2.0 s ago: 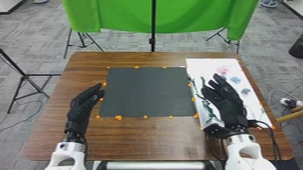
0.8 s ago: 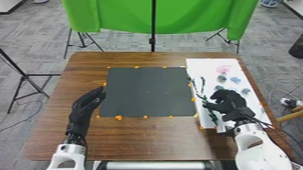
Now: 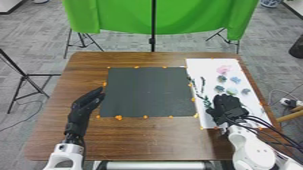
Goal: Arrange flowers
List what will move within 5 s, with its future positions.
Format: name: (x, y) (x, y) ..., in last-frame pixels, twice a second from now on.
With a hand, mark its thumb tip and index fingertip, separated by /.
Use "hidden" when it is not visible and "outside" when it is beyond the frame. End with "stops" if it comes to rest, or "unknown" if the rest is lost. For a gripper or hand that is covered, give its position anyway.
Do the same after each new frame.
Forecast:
leafy green sprig: (210, 111) (212, 112) (205, 99) (166, 94) (133, 99) (123, 105) stops
left black-gloved robot hand: (99, 100)/(102, 87) (100, 100)/(103, 88) (92, 98)/(96, 86) (77, 95)/(83, 84) (76, 95)/(83, 84) (80, 94)/(87, 83) (84, 94)/(91, 83) (77, 97)/(84, 88) (78, 100)/(85, 92) (80, 101)/(87, 93) (82, 102)/(89, 94)
right black-gloved robot hand: (207, 111)/(214, 104) (207, 111)/(209, 105) (200, 94)/(203, 89) (160, 87)/(164, 81) (126, 88)/(131, 83) (117, 93)/(123, 87) (116, 93)/(125, 85) (185, 75)/(191, 66) (249, 101)/(262, 94) (246, 109)/(258, 104) (248, 107)/(252, 103)

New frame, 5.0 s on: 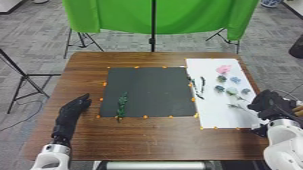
thin branched stem with green tufts: (247, 108) (191, 92) (141, 99) (140, 102) (139, 105) stops
left black-gloved robot hand: (82, 102)/(89, 94) (84, 102)/(91, 94) (88, 102)/(95, 94) (89, 102)/(97, 95) (90, 102)/(98, 96) (92, 102)/(99, 96) stops
right black-gloved robot hand: (248, 107)/(252, 103) (191, 91)/(195, 86) (143, 98)/(147, 93) (140, 102)/(144, 97) (138, 106)/(143, 100) (141, 100)/(147, 95) (141, 110)/(149, 105) (142, 111)/(150, 105) (142, 108)/(151, 103) (139, 111)/(148, 106) (165, 90)/(175, 86)

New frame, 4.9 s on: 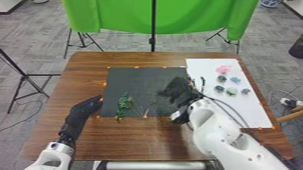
dark green forked sprig: (197, 87) (197, 87) (197, 87) (197, 87) (190, 86) (177, 99) (168, 104) (166, 106) stops
left black-gloved robot hand: (93, 103)/(101, 96) (94, 102)/(101, 95) (94, 102)/(102, 95) (95, 102)/(102, 95) (95, 103)/(103, 96) (97, 103)/(105, 96) (98, 103)/(106, 96) (99, 103)/(107, 96) stops
right black-gloved robot hand: (158, 93)/(166, 88) (195, 80)/(209, 76) (191, 86)/(198, 81) (192, 84)/(196, 80) (186, 86)/(190, 81) (173, 97)/(177, 92) (167, 100)/(174, 95) (160, 94)/(169, 90) (160, 92)/(169, 88) (162, 92)/(170, 87) (166, 81)/(176, 77)

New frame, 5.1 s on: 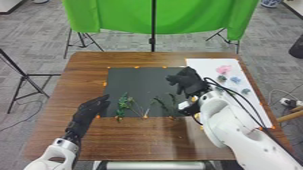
dusty blue flower head: (219, 89) (219, 89) (219, 89) (219, 89) (219, 89) (217, 89) (173, 79) (119, 81) (107, 95) (110, 102) (111, 105)
left black-gloved robot hand: (100, 103)/(109, 95) (101, 103)/(109, 95) (104, 103)/(112, 96) (94, 100)/(99, 89) (81, 96)/(81, 82) (62, 93)/(63, 79) (52, 95)/(54, 82) (56, 98)/(60, 86) (60, 97)/(64, 86) stops
right black-gloved robot hand: (167, 78)/(177, 74) (174, 106)/(183, 102) (173, 105)/(182, 102) (195, 95)/(202, 90) (216, 86)/(223, 79) (214, 90)/(218, 85) (171, 81)/(173, 75) (117, 83)/(117, 75) (106, 97)/(103, 90) (108, 104)/(105, 96) (112, 97)/(107, 90)

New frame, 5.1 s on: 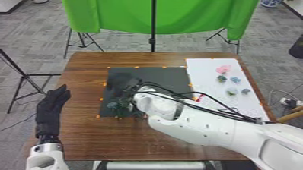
pale mint flower head: (232, 91) hidden hidden (231, 91) (202, 82) (144, 73) (119, 80) (121, 87) (124, 90) stops
right black-gloved robot hand: (114, 95)/(107, 88) (173, 51)/(175, 42) (203, 74)/(208, 66) (227, 92)/(233, 86) (200, 85)/(202, 77) (144, 76)/(144, 69) (120, 82)/(117, 75) (122, 89)/(119, 81) (124, 90)/(121, 82) (153, 81)/(155, 72) (227, 70)/(238, 59)

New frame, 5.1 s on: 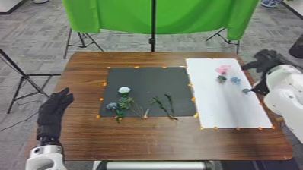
small blue-grey flower head: (246, 91) (246, 91) (230, 84) (158, 84) (135, 90) (128, 97) (125, 101) (128, 102) stops
left black-gloved robot hand: (64, 99)/(68, 88) (65, 99)/(69, 88) (65, 100)/(69, 88) (67, 100)/(71, 89) (68, 99)/(72, 89) stops
right black-gloved robot hand: (242, 68)/(254, 57) (237, 92)/(246, 86) (228, 85)/(232, 79) (156, 85)/(157, 78) (134, 91)/(133, 84) (128, 98)/(126, 91) (127, 97)/(125, 90) (145, 83)/(147, 75) (204, 64)/(213, 57) (213, 75)/(220, 68) (217, 82)/(222, 76)

